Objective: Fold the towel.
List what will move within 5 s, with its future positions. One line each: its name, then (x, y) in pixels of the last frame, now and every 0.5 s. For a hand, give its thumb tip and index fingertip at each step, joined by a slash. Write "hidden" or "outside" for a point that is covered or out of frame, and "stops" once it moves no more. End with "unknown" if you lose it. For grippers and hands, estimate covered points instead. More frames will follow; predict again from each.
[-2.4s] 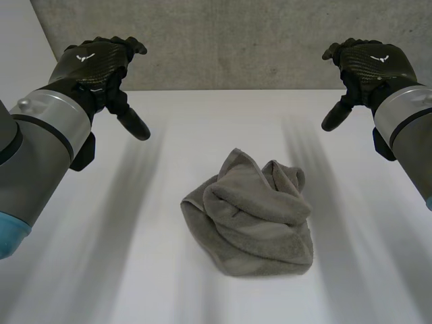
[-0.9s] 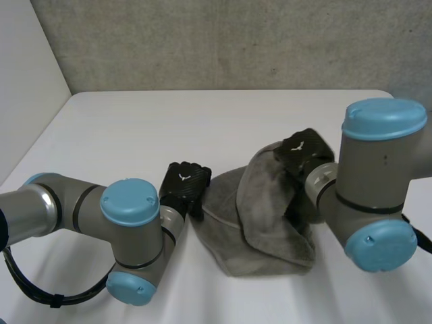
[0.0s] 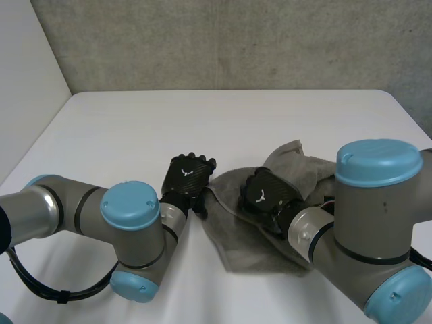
gray towel: (272, 207) (272, 201) (279, 189) (268, 171) (230, 178) (212, 180) (212, 179) (214, 180) (217, 183) stops
left hand: (204, 217)/(214, 167) (206, 218)/(214, 182) (206, 208)/(213, 180) (192, 183)/(201, 155) (172, 225)/(188, 191) (161, 239)/(179, 201) (157, 231)/(174, 193) (152, 228)/(167, 193) (146, 226)/(160, 193) (115, 210)/(134, 173) (139, 194)/(156, 164)
right hand: (255, 219)/(241, 203) (260, 160)/(242, 138) (284, 105)/(266, 83) (309, 92)/(295, 66) (311, 174)/(291, 141) (317, 220)/(285, 179) (314, 227)/(283, 195) (312, 221)/(298, 207) (348, 193)/(338, 177) (367, 180)/(358, 164) (361, 189)/(352, 172)

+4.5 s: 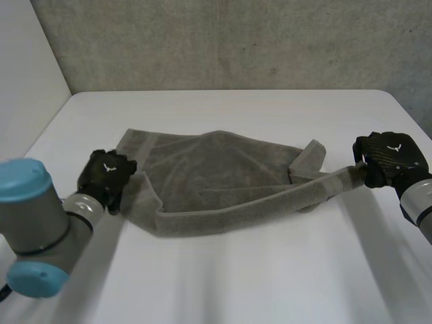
gray towel: (217, 184) (217, 184) (217, 184) (217, 184) (217, 184) (215, 185) (214, 185) (213, 186) (223, 177) (212, 183) (202, 81)
left hand: (113, 212)/(132, 173) (139, 192)/(157, 162) (134, 207)/(153, 182) (132, 206)/(159, 171) (131, 205)/(155, 175) (119, 198)/(143, 182) (111, 215)/(132, 196) (103, 233)/(121, 211) (75, 186)/(86, 169) (52, 165)/(60, 151) outside
right hand: (367, 180)/(358, 163) (361, 188)/(352, 171) (358, 193)/(351, 178) (358, 198)/(350, 182) (358, 202)/(350, 186) (358, 202)/(350, 186) (356, 201)/(347, 184) (354, 201)/(344, 183) (374, 165)/(365, 149) (397, 151)/(386, 141) outside

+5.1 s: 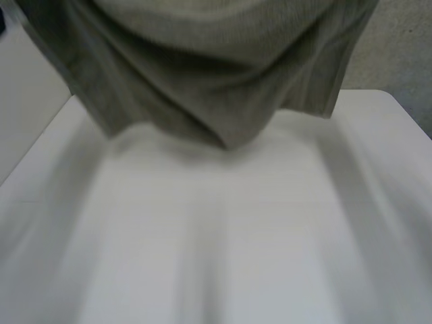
gray towel: (200, 55) (222, 139) (226, 162) (227, 172) (215, 96) (226, 150) (232, 187) (224, 180) (223, 183) (223, 184) (241, 186)
left hand: outside (97, 140)/(104, 123) (56, 142)/(65, 129) (85, 122)/(95, 112) (65, 47)/(72, 22) (79, 123)/(87, 105) (94, 175)/(102, 160) (110, 165)/(118, 146) (118, 173)/(130, 123) (123, 189)/(129, 122) (125, 197)/(130, 129)
right hand: outside (352, 100)/(342, 87) (422, 112)/(414, 99) (390, 120)/(377, 109) (414, 20)/(404, 15) (406, 95)/(395, 87) (390, 150)/(379, 139) (357, 151)/(346, 136) (355, 169)/(334, 129) (364, 206)/(344, 164) (362, 191)/(343, 154)

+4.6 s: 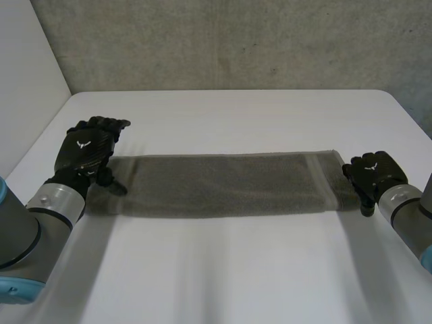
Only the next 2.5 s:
gray towel: (223, 184) (245, 187) (267, 189) (271, 188) (257, 193) (257, 193)
left hand: (124, 192)/(128, 124) (125, 198)/(131, 130) (127, 203)/(133, 136) (128, 209)/(135, 142) (149, 212)/(159, 149) (219, 214)/(244, 165)
right hand: (367, 214)/(346, 173) (361, 185)/(342, 150) (356, 157)/(337, 126) (282, 156)/(259, 121) (281, 198)/(254, 144) (342, 214)/(322, 157)

